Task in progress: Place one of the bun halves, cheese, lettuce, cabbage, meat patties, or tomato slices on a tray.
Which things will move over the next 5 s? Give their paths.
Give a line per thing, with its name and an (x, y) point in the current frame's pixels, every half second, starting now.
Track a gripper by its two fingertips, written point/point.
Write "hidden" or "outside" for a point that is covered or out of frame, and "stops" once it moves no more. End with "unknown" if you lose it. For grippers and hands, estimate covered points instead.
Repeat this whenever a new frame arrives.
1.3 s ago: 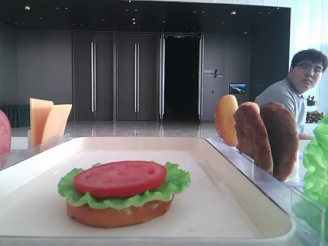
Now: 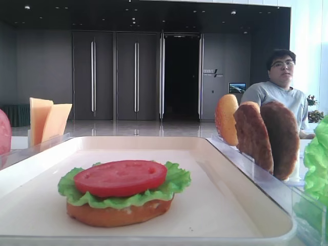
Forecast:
brown meat patty: (254, 141) (254, 141) (254, 141) (254, 141) (254, 141) (254, 141) (255, 141) (256, 133) (220, 64) (102, 40) (73, 12)
robot's right gripper: outside outside outside (233, 39)/(263, 46) (222, 86)/(251, 91) (229, 108)/(257, 111) (233, 129)/(261, 130) (251, 130)/(259, 130) (238, 37)/(247, 39) (159, 5)/(174, 13) outside

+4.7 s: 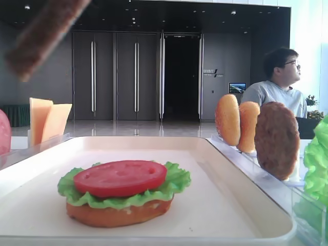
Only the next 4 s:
brown meat patty: (50, 30) (90, 5) (104, 122) (107, 158) (112, 160) (114, 163) (116, 167) stops
robot's right gripper: outside outside (119, 94)/(125, 103) (123, 135)/(129, 144) (127, 139)/(137, 151) (143, 99)/(167, 124) (323, 100)/outside outside outside

